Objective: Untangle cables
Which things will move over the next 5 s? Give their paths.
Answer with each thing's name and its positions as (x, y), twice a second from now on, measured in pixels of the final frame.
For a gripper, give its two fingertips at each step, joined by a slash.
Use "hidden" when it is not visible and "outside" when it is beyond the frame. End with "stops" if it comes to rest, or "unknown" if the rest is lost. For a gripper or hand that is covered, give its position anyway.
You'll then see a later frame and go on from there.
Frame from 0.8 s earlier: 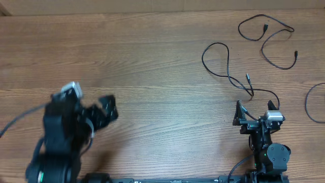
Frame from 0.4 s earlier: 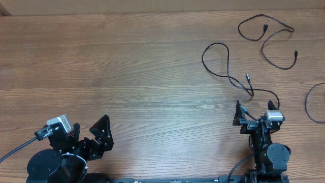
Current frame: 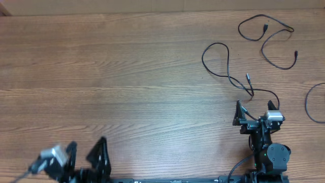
robot's left gripper: (77, 140)/(103, 134) (83, 181)/(109, 174) (81, 173)/(107, 166) (57, 133)/(92, 130) (84, 105)/(115, 108) (91, 103)/(120, 107) (94, 106)/(121, 109) (92, 106)/(119, 108) stops

